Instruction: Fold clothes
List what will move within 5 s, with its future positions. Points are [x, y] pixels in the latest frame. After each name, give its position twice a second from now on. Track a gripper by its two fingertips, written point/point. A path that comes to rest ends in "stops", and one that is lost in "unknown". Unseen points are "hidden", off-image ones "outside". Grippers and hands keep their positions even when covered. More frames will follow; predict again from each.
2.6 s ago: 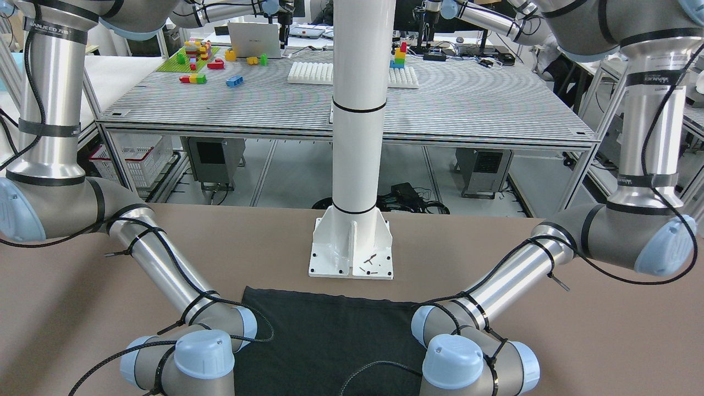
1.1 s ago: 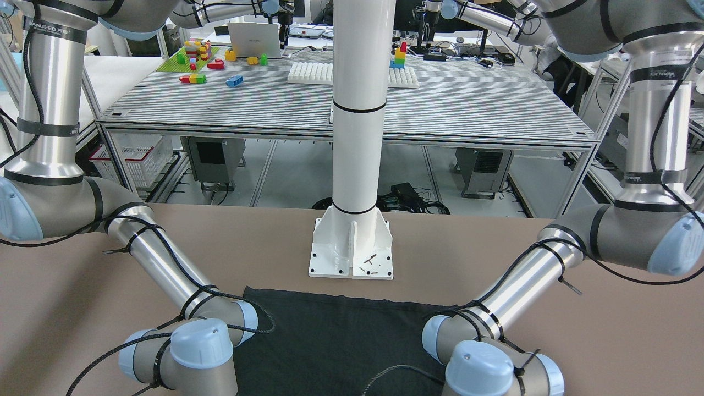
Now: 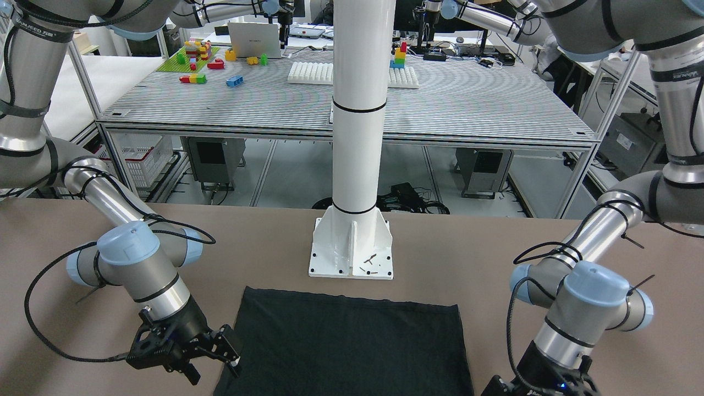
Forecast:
left gripper: [196, 383]/[236, 374] [206, 338]/[240, 329] [223, 310]/[253, 302] [237, 300]/[265, 293] [239, 300]/[263, 294] [245, 299]/[261, 295] [253, 296]/[259, 295] stops
right gripper: outside [512, 386]/[551, 393] [517, 384]/[556, 390] [524, 382]/[562, 388] [526, 384]/[565, 389] [513, 369]/[550, 375] [494, 348]/[530, 355] [477, 334]/[510, 341] [460, 322]/[491, 329] [443, 309]/[472, 317] [440, 309]/[468, 317]

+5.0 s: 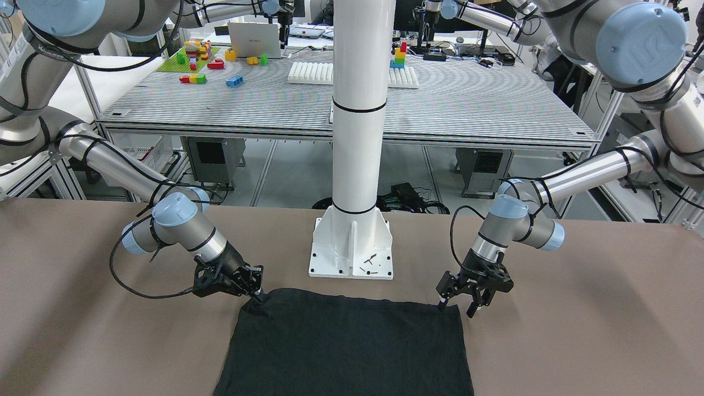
black T-shirt: [345, 348] [345, 348] [345, 348] [344, 334] [343, 319] [341, 305] [341, 324] [340, 344] [338, 356] [334, 365] [331, 374]
left gripper: [257, 299]/[262, 297] [260, 299]/[265, 297] [262, 299]/[266, 297] [263, 267]/[267, 265] [265, 231]/[268, 228] [265, 198]/[268, 194] [244, 246]/[246, 243] [222, 295]/[225, 292] outside outside outside
right gripper: [440, 309]/[469, 317] [444, 309]/[463, 315] [448, 308]/[453, 310] [445, 281]/[447, 283] [440, 250]/[442, 252] [436, 221]/[437, 225] [443, 259]/[445, 262] [450, 297]/[453, 300] outside outside outside

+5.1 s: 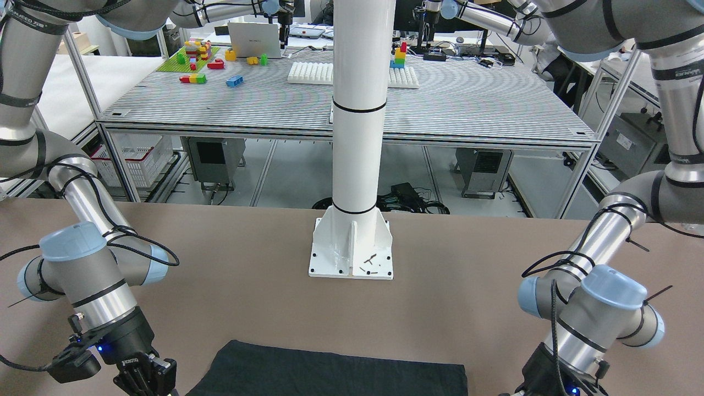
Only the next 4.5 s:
black T-shirt: [330, 375] [330, 376] [330, 377] [331, 377] [333, 377] [333, 377] [333, 377] [333, 377] [329, 370] [322, 360]
left gripper: outside outside outside outside [191, 385]/[222, 381] [196, 379]/[226, 375] [206, 368]/[234, 364] [219, 364]/[235, 360] [245, 338]/[253, 335] [275, 300]/[280, 298]

